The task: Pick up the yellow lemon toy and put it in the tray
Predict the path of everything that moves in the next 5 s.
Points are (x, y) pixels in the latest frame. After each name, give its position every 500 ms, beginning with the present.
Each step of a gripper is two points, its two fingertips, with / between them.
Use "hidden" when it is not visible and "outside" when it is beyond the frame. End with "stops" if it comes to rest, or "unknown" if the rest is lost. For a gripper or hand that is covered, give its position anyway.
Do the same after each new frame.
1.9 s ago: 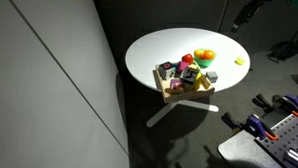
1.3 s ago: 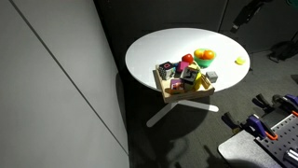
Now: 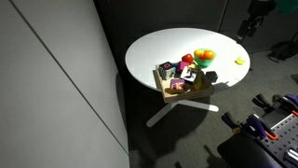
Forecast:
gripper: (250, 37)/(239, 44) (248, 47)/(238, 53) (247, 52)/(236, 58) (245, 55)/(233, 60) (244, 56)/(231, 61) (244, 56)/(231, 61) (245, 57)/(232, 61) (247, 57)/(234, 61) (247, 58)/(234, 60) (249, 58)/(235, 60) (247, 60)/(237, 62)

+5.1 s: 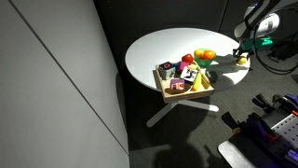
yellow lemon toy: (242, 60) (240, 55) (237, 49) (235, 47) (233, 48) (233, 48) (228, 48) (224, 48) (218, 48) (208, 51) (202, 56)
gripper: (246, 60)/(237, 61) (245, 55)/(236, 56) (240, 50)/(232, 51) (238, 48)/(230, 50) (237, 49)/(229, 51) (237, 49)/(229, 52) (237, 49)/(229, 52) (232, 49)/(224, 52) (221, 49)/(214, 51) (210, 50)/(203, 53) (205, 56)/(198, 59)

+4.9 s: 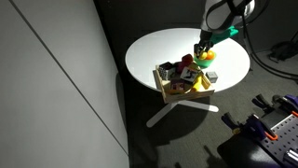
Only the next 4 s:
yellow lemon toy: (203, 55) (202, 60) (200, 62) (198, 63) (196, 67) stops
gripper: (205, 54)/(198, 57) (204, 60)/(197, 63) (203, 61)/(197, 65) (201, 62)/(194, 66) (201, 62)/(192, 66) (202, 60)/(191, 66) (206, 56)/(195, 62) (213, 50)/(202, 57) (222, 44)/(211, 50)

